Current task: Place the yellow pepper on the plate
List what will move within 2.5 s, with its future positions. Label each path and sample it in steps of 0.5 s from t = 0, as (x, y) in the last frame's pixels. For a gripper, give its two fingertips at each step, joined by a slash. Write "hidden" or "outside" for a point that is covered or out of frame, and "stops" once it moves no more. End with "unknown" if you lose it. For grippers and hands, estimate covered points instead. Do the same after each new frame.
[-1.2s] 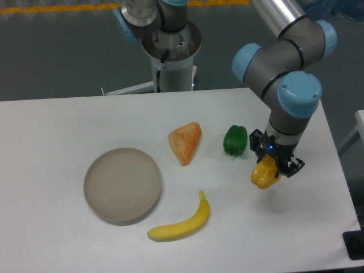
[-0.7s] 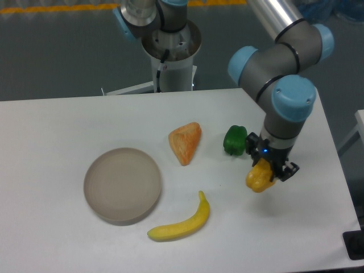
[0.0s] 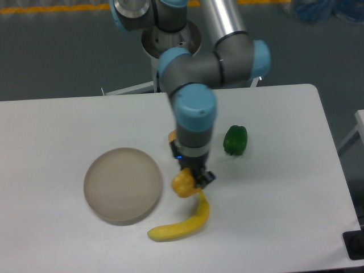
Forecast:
yellow pepper: (186, 183) (156, 182) (127, 181) stops
gripper: (194, 177)/(194, 177) (129, 173)/(128, 172) (134, 189)/(117, 165) (173, 192)/(151, 171) (257, 178)/(228, 158) (273, 180)/(250, 156)

